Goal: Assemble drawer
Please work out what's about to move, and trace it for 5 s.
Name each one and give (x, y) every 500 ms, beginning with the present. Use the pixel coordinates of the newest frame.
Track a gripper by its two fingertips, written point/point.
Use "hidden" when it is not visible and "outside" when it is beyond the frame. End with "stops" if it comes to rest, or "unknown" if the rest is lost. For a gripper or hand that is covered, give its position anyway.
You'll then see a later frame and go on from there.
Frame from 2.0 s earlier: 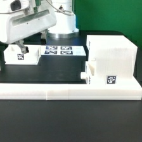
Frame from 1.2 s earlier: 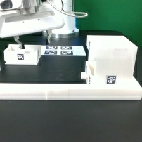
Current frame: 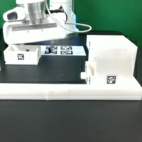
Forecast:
white drawer with knob: (23, 55) (23, 55) (23, 55) (26, 55) (31, 56) (36, 57) (43, 57) (51, 57) (56, 59) (59, 61) (63, 61)
gripper: (29, 55)/(47, 53) (31, 57)/(47, 55) (38, 56)/(40, 56) (38, 56)/(39, 56) (44, 52)/(46, 52) (52, 51)/(54, 51) (52, 54)/(53, 54) (51, 53)/(52, 53) (51, 55)/(51, 54) (57, 57)/(57, 57) (61, 59)/(61, 58)

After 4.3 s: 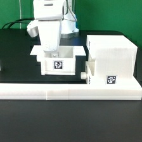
white drawer with knob: (58, 60) (62, 61) (65, 61) (68, 60) (70, 61) (71, 62) (71, 63) (72, 61) (73, 60) (76, 61) (76, 62)
gripper: (54, 56)/(54, 56) (61, 58)/(61, 58) (61, 55)/(61, 54) (63, 56)/(63, 56) (65, 57)/(65, 56) (66, 58)/(66, 57) (65, 58)/(65, 58) (66, 57)/(66, 56) (65, 56)/(65, 56) (68, 57)/(68, 57) (69, 58)/(69, 58)

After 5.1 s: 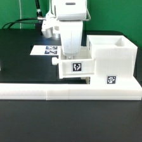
white drawer with knob: (76, 62) (80, 62) (84, 61) (85, 61) (85, 61) (85, 61) (85, 61) (85, 61) (86, 62) (85, 61) (87, 61)
gripper: (69, 59)/(69, 58) (68, 59)/(68, 58) (74, 59)/(74, 58) (75, 58)/(74, 55) (68, 44)/(66, 36) (58, 39)/(54, 30) (48, 54)/(43, 43) (61, 60)/(58, 47) (63, 60)/(64, 47) (49, 54)/(49, 41) (51, 55)/(49, 42)

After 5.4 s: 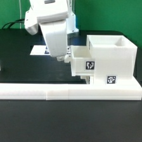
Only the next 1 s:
white drawer with knob: (88, 60) (101, 61) (106, 61)
gripper: (58, 57)/(57, 44) (78, 60)/(76, 46) (68, 59)/(67, 46)

